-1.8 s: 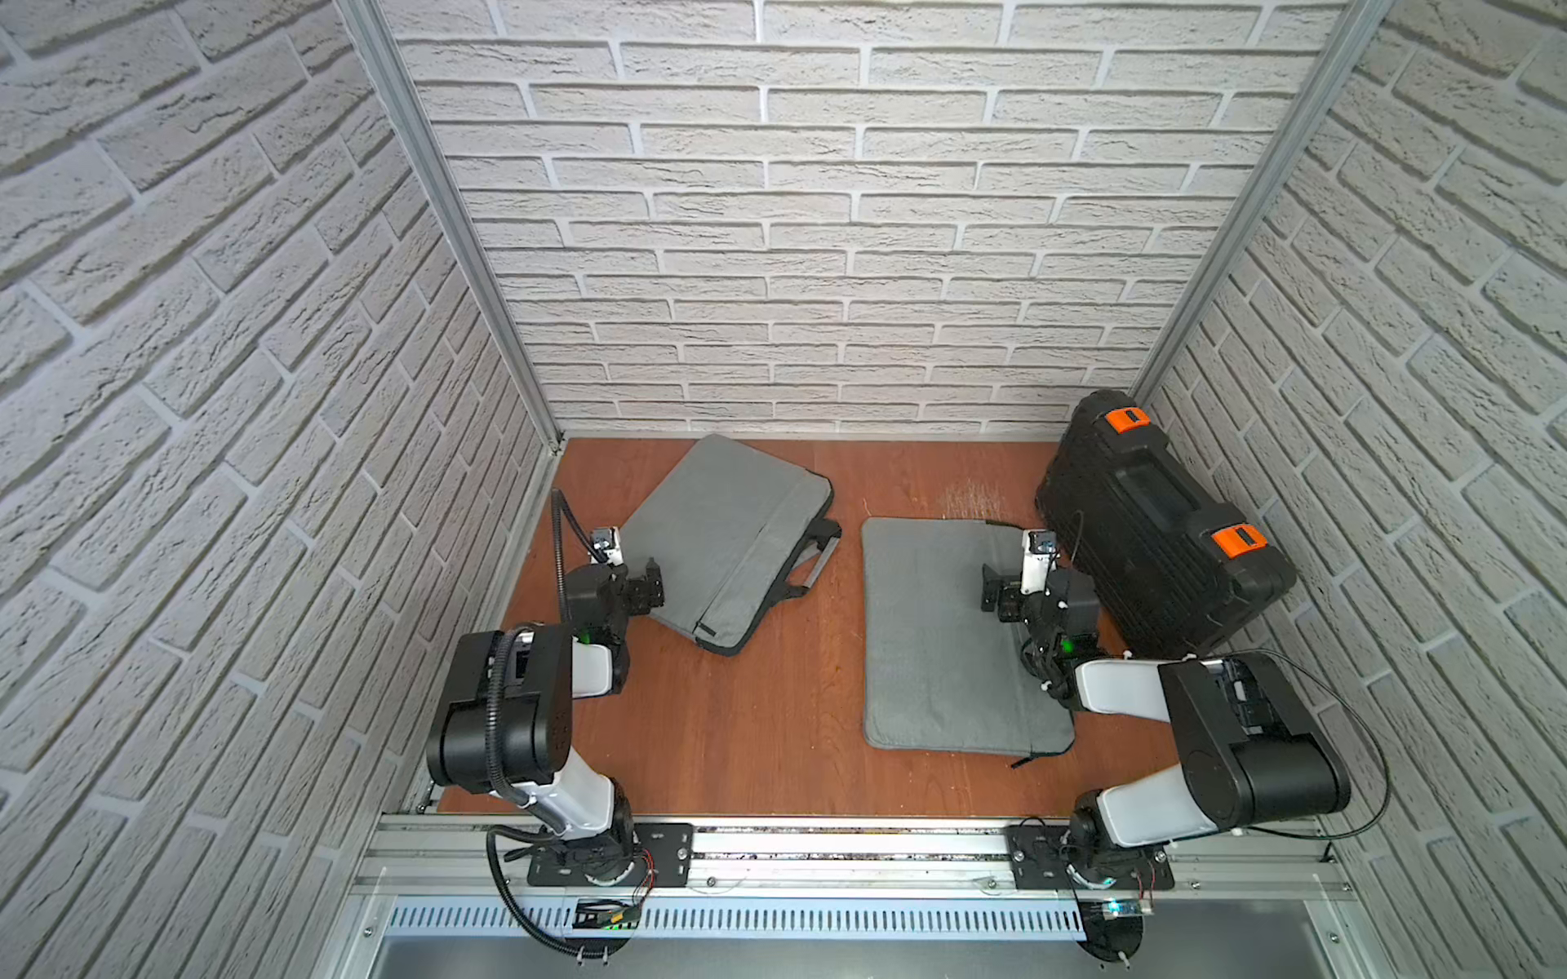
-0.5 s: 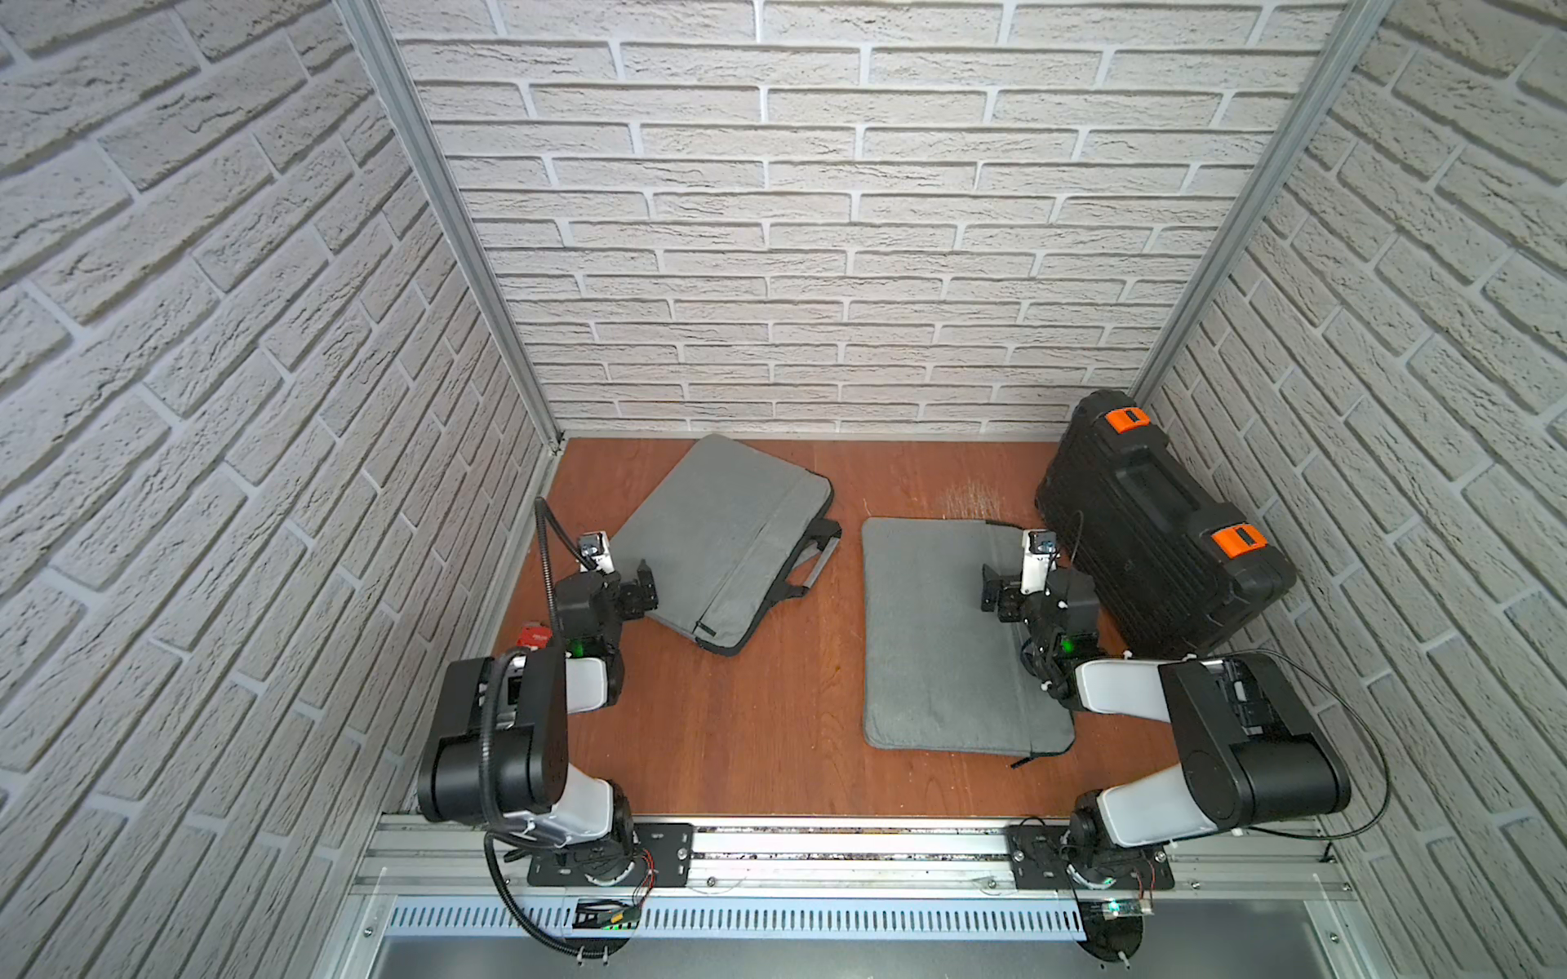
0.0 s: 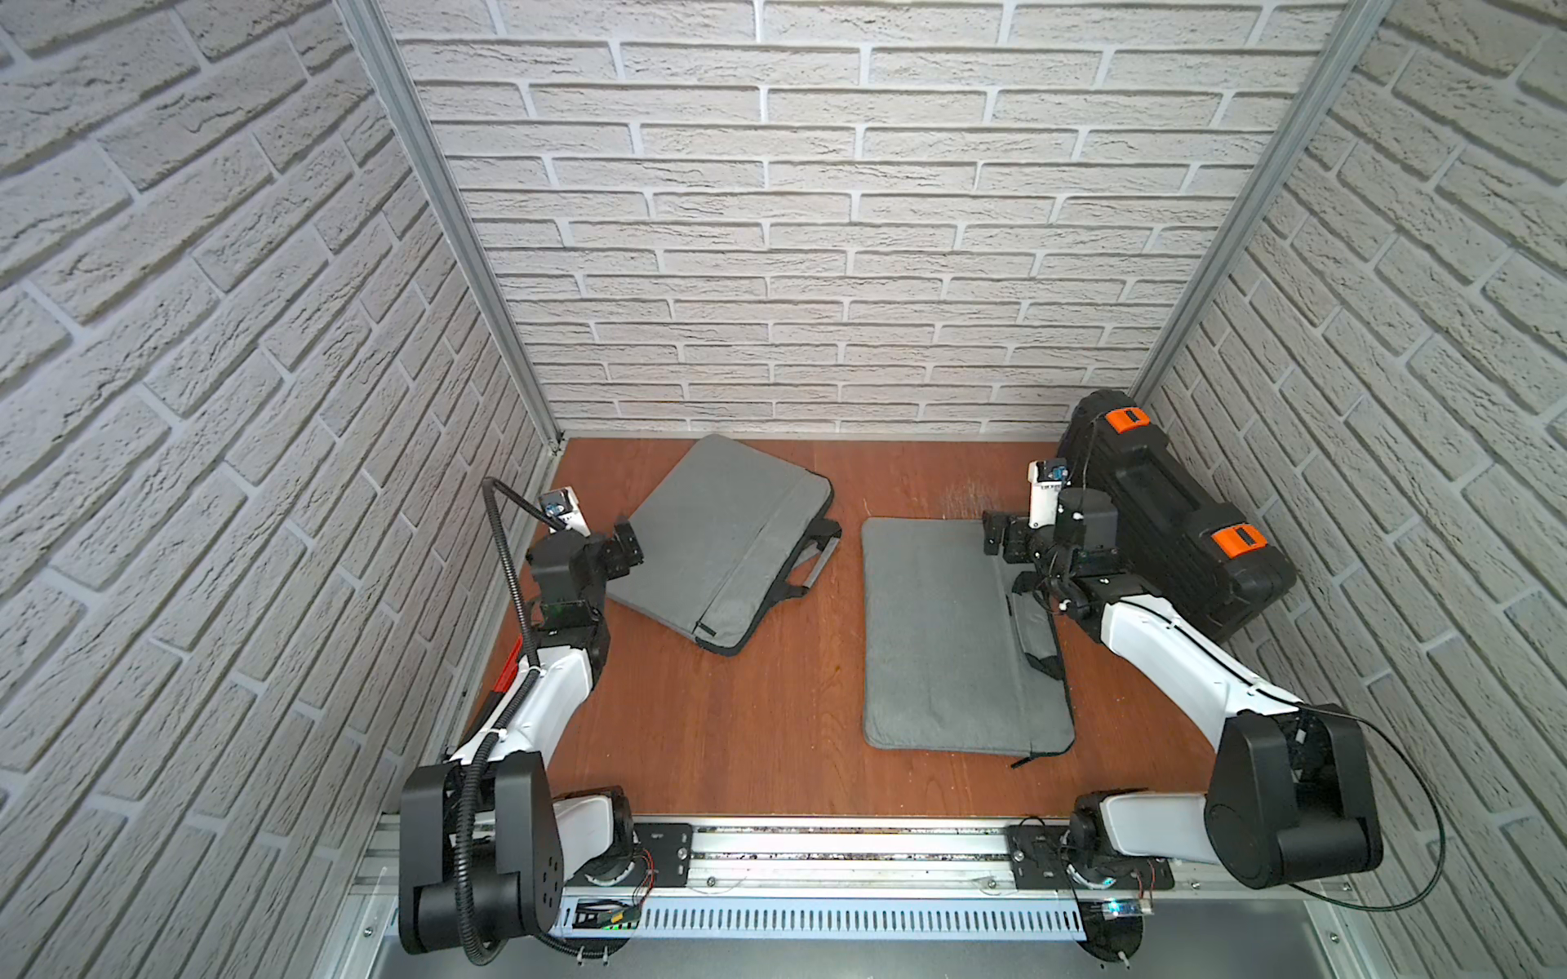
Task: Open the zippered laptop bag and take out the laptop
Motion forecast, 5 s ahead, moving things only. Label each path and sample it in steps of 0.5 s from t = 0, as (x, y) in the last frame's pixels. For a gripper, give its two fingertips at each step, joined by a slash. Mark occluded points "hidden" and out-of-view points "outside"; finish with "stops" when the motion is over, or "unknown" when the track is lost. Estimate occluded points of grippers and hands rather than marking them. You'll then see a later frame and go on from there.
robot's left gripper: (562, 535)/(623, 518) (580, 542)/(634, 520) (574, 555)/(626, 533) (597, 567)/(637, 548) (619, 585)/(650, 569) (613, 596)/(648, 573) (618, 618)/(652, 592) stops
robot's right gripper: (983, 515)/(1042, 513) (916, 560)/(972, 556) (822, 601)/(865, 598) (785, 611)/(810, 610) (785, 597)/(803, 596) (802, 592)/(823, 589) (789, 645)/(814, 635) (749, 661)/(778, 646) (746, 641)/(771, 628) (747, 632)/(769, 621) (758, 620)/(760, 619)

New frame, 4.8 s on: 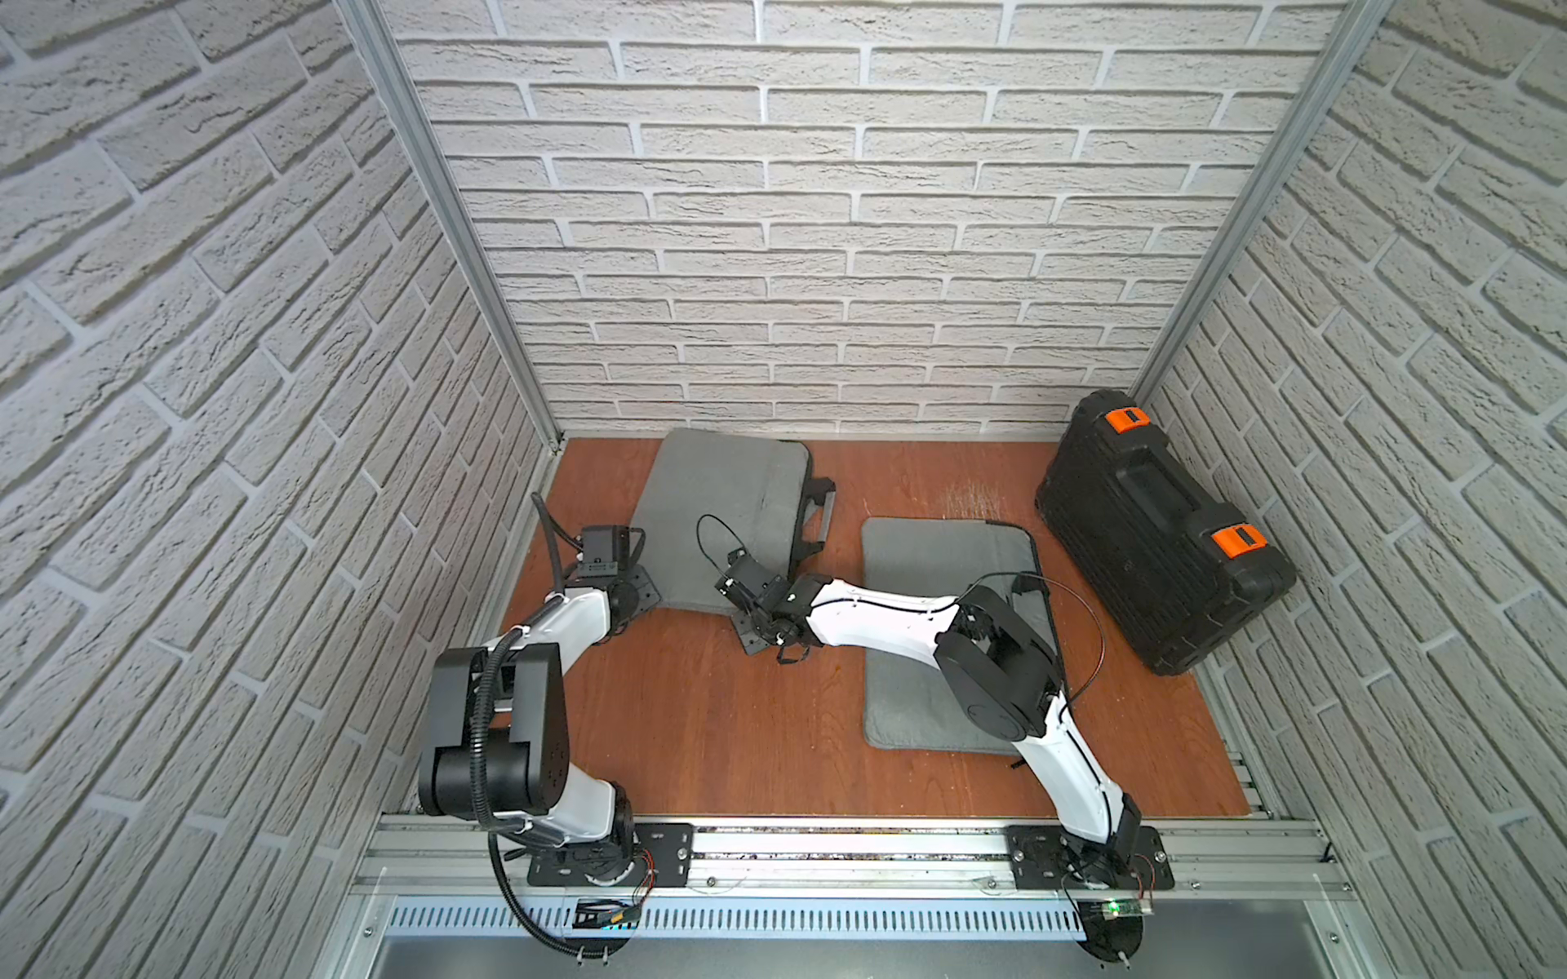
robot's left gripper: (619, 609)/(648, 591) (633, 604)/(659, 588) (654, 601)/(677, 588) (656, 599)/(677, 587) (657, 599)/(678, 587) (657, 599)/(678, 587) (660, 597)/(676, 587) (651, 593)/(666, 582) (580, 597)/(628, 562) (609, 574)/(639, 553) (650, 578)/(653, 575)
robot's right gripper: (753, 622)/(762, 617) (749, 624)/(754, 622) (738, 627)/(751, 621) (736, 623)/(749, 618) (737, 619)/(752, 615) (760, 602)/(761, 601) (769, 605)/(771, 605) (775, 612)/(777, 611) (767, 620)/(777, 617) (764, 608)/(784, 602) (783, 603)/(802, 597)

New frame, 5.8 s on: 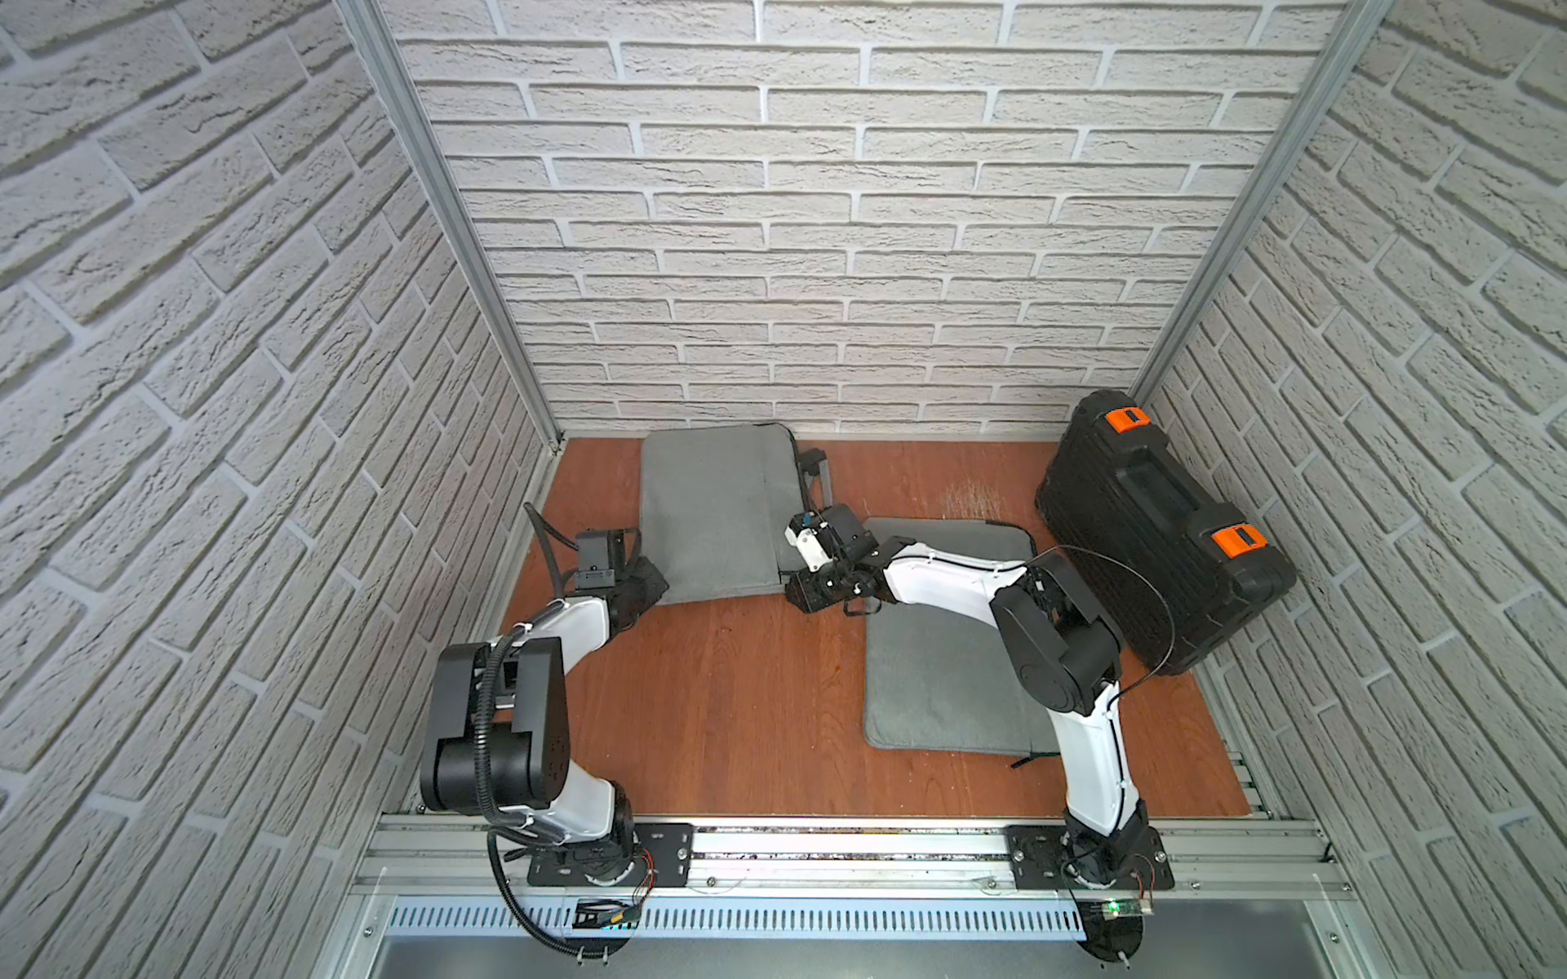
robot's left gripper: (653, 586)/(656, 583) (656, 585)/(659, 582) (658, 580)/(660, 578) (658, 581)/(660, 578) (658, 581)/(660, 578) (654, 584)/(657, 581) (647, 590)/(650, 587) (632, 597)/(642, 584) (642, 604)/(686, 567) (711, 640)/(750, 612) (731, 642)/(753, 624)
robot's right gripper: (787, 597)/(805, 589) (785, 594)/(801, 587) (785, 580)/(795, 575) (785, 581)/(793, 577) (791, 578)/(793, 577) (802, 585)/(803, 584) (813, 589)/(815, 589) (814, 594)/(815, 594) (816, 609)/(817, 609) (793, 651)/(794, 651) (780, 654)/(782, 654)

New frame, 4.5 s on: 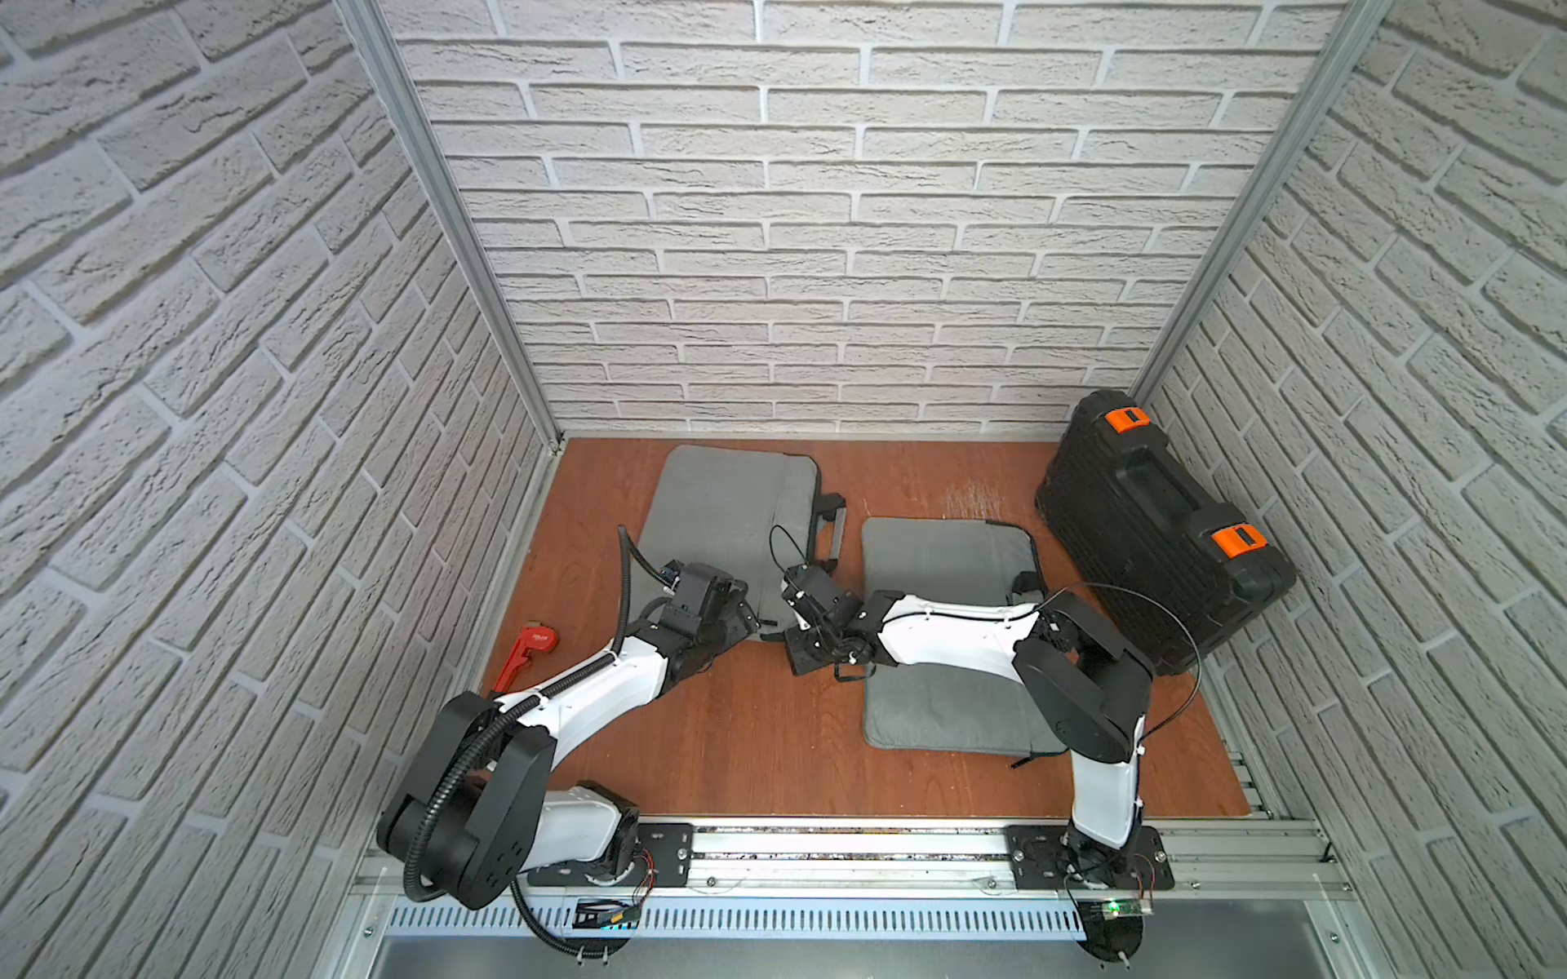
robot's left gripper: (711, 640)/(750, 612) (731, 642)/(753, 624) (740, 630)/(745, 625) (737, 630)/(742, 626) (730, 630)/(736, 625) (719, 628)/(725, 623) (713, 630)/(719, 626) (709, 615)/(714, 611) (688, 631)/(715, 608) (732, 643)/(759, 621) (752, 627)/(761, 618)

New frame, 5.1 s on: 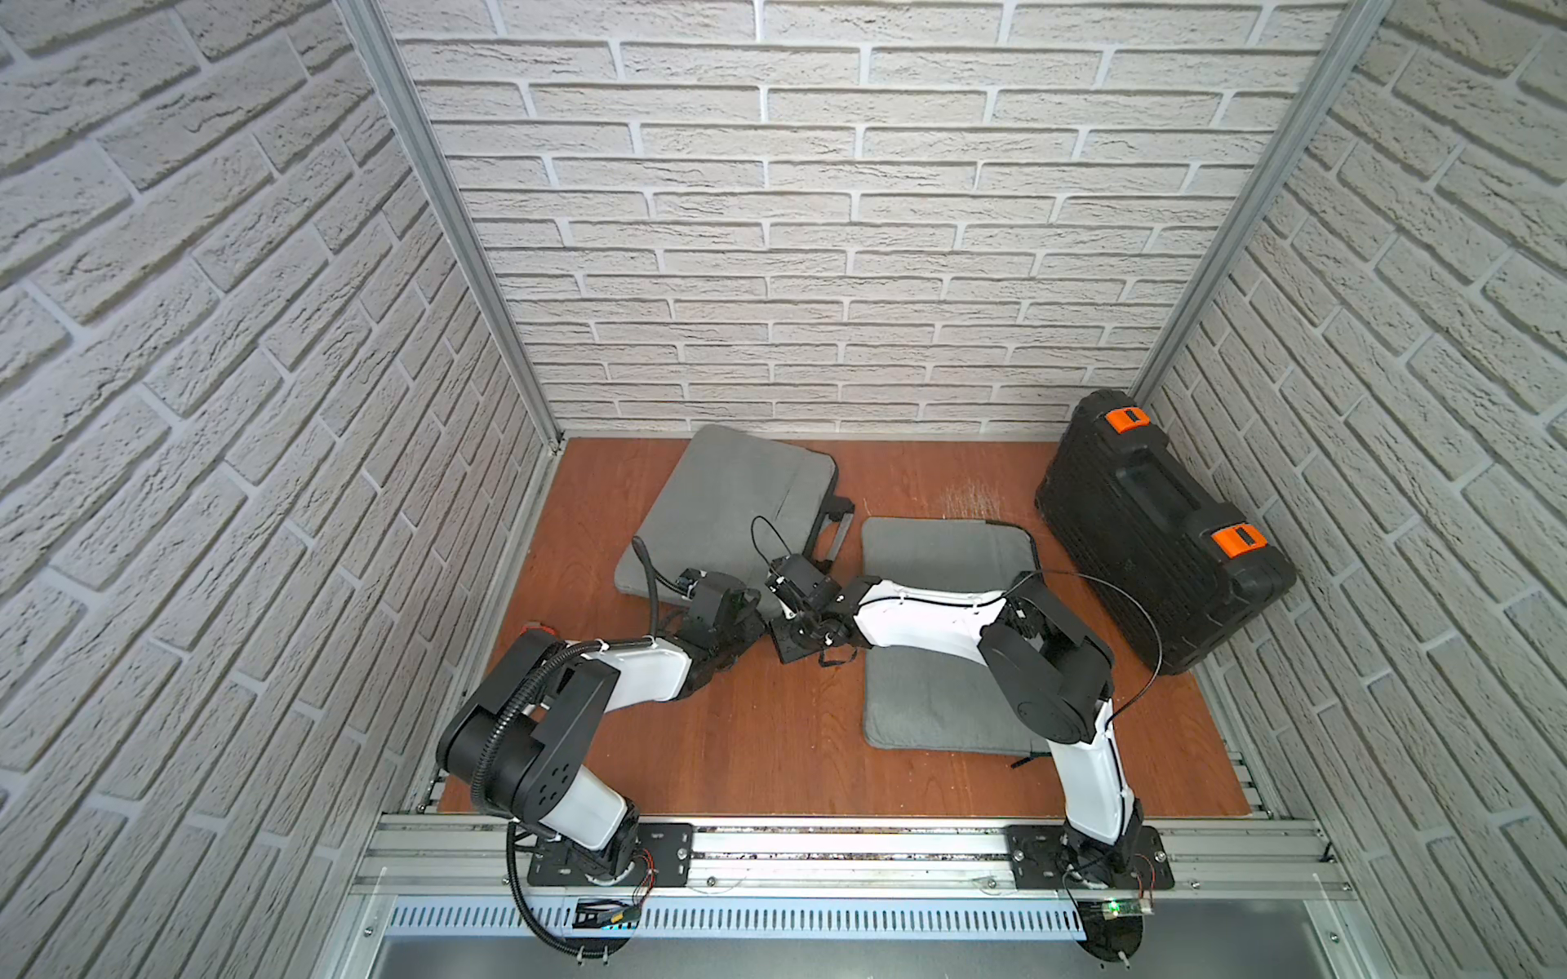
robot's left gripper: (754, 624)/(759, 620) (756, 624)/(759, 622) (754, 631)/(757, 628) (744, 641)/(747, 638) (734, 645)/(737, 643) (728, 650)/(731, 647) (714, 659)/(717, 656) (700, 655)/(703, 652) (679, 638)/(691, 626) (638, 642)/(678, 601) (686, 674)/(729, 636)
robot's right gripper: (784, 642)/(785, 642) (789, 639)/(790, 638) (795, 640)/(796, 639) (792, 640)/(793, 639) (786, 637)/(787, 636) (790, 628)/(791, 627) (800, 609)/(801, 608) (795, 609)/(796, 608) (791, 608)/(792, 607) (813, 609)/(814, 609) (810, 618)/(812, 618)

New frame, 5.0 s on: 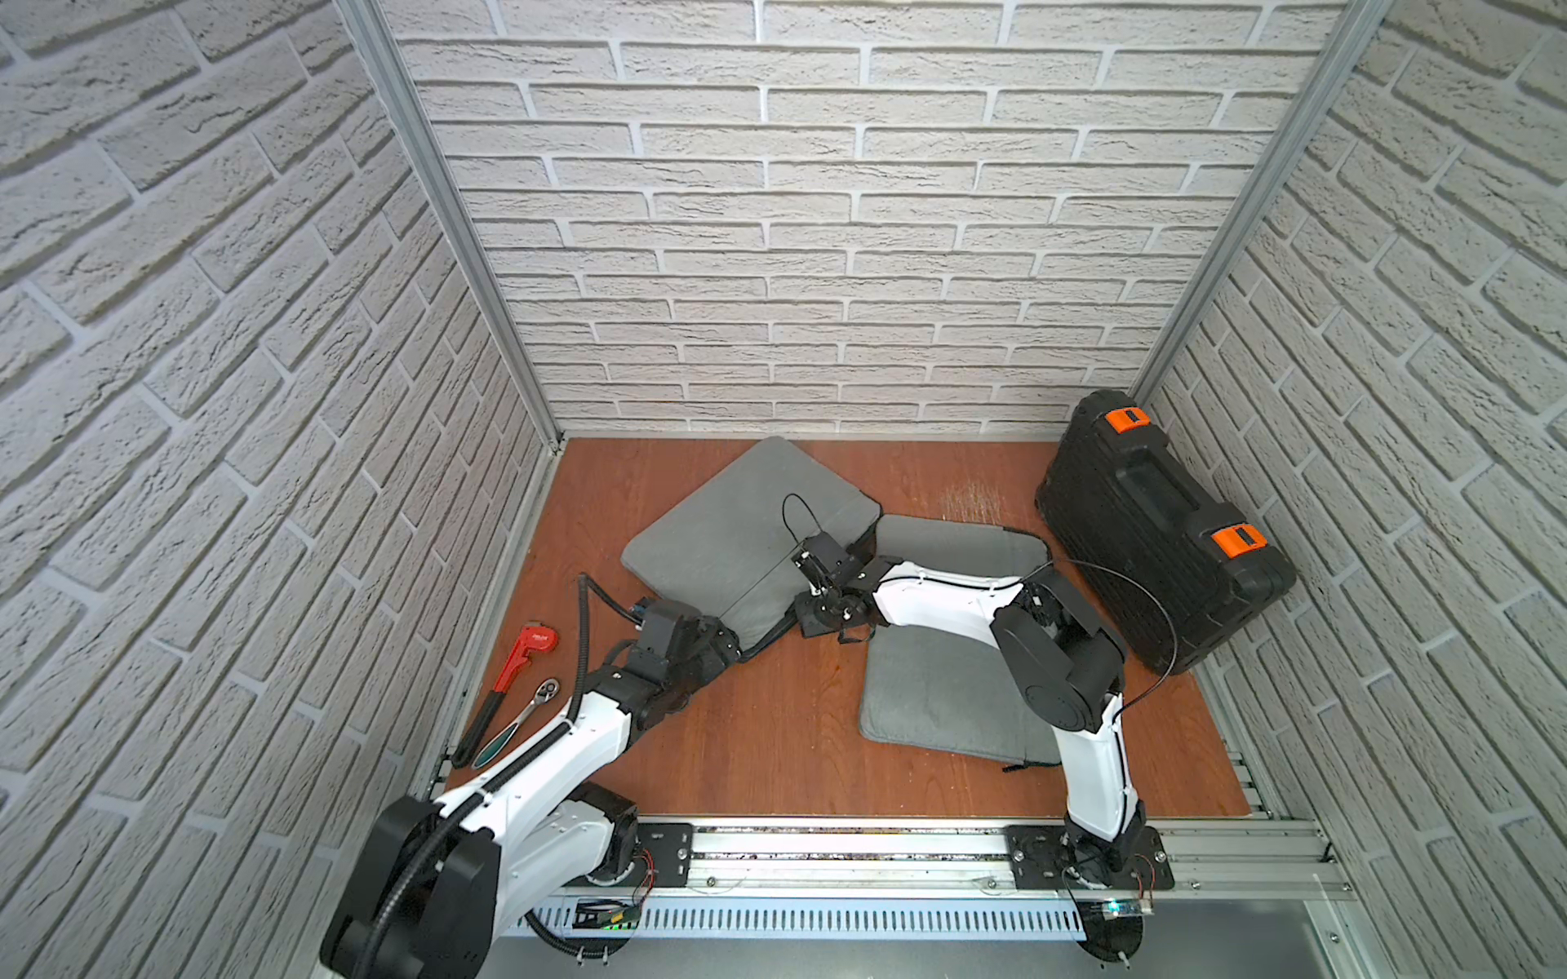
grey zippered laptop bag with handle: (752, 543) (742, 548) (739, 551) (737, 556) (737, 556) (736, 559) (734, 561) (730, 564) stops
robot's left gripper: (691, 676)/(734, 638) (716, 668)/(747, 638) (710, 662)/(715, 656) (693, 656)/(696, 654) (688, 656)/(690, 653) (679, 660)/(681, 657) (672, 659)/(675, 656) (664, 662)/(666, 659) (658, 662)/(660, 660) (650, 663)/(653, 660) (638, 663)/(641, 660)
robot's right gripper: (809, 619)/(811, 619) (789, 635)/(791, 635) (786, 637)/(787, 637) (781, 635)/(782, 635) (789, 627)/(790, 627) (809, 618)/(810, 618) (817, 613)/(819, 613) (830, 602)/(831, 601) (839, 599)/(841, 599) (843, 600)/(845, 600) (856, 599)/(857, 599)

